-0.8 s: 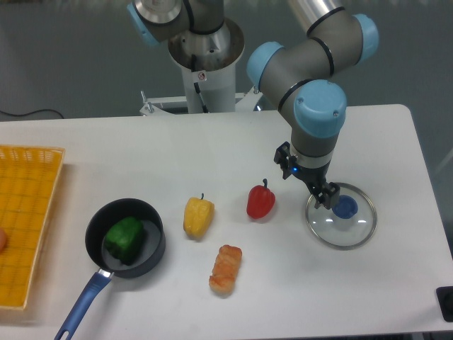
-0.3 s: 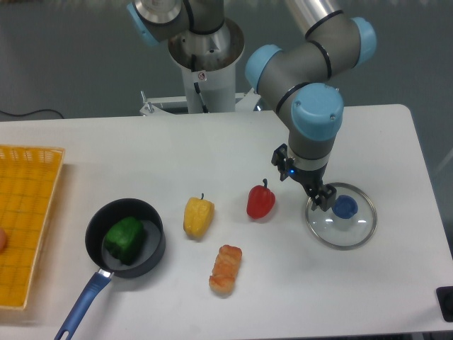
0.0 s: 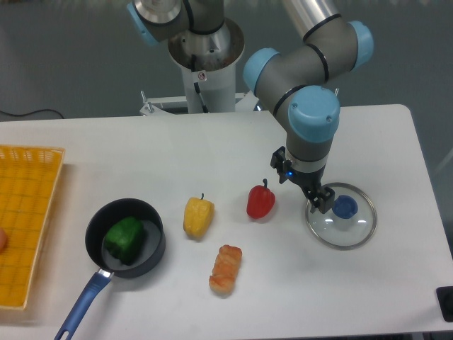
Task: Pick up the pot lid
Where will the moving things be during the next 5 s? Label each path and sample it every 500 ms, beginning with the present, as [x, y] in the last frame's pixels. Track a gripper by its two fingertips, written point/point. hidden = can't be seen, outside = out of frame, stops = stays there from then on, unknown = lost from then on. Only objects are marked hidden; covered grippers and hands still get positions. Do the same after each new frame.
gripper: [313, 209]/[284, 183] [321, 212]/[291, 188] [342, 211]/[311, 186] [363, 205]/[332, 182] [362, 205]/[331, 182] [361, 212]/[330, 190] [361, 216]/[330, 194] [360, 218]/[330, 196] [361, 219]/[330, 197] [359, 221]/[329, 199] [355, 219]/[330, 201]

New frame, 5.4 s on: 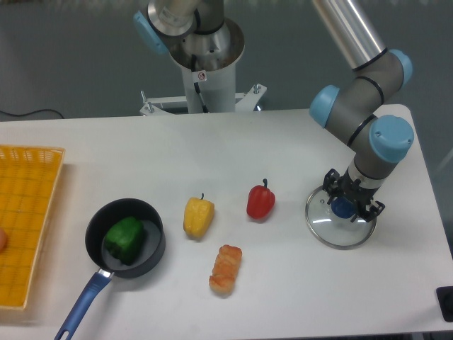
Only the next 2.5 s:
glass pot lid with blue knob: [341, 215] [341, 215] [342, 215] [345, 214] [339, 204] [333, 195]
gripper: [353, 218]/[331, 202] [352, 217]/[333, 202] [353, 216]/[333, 202] [358, 214]/[337, 200] [353, 207]/[333, 192] [344, 194]/[323, 178]

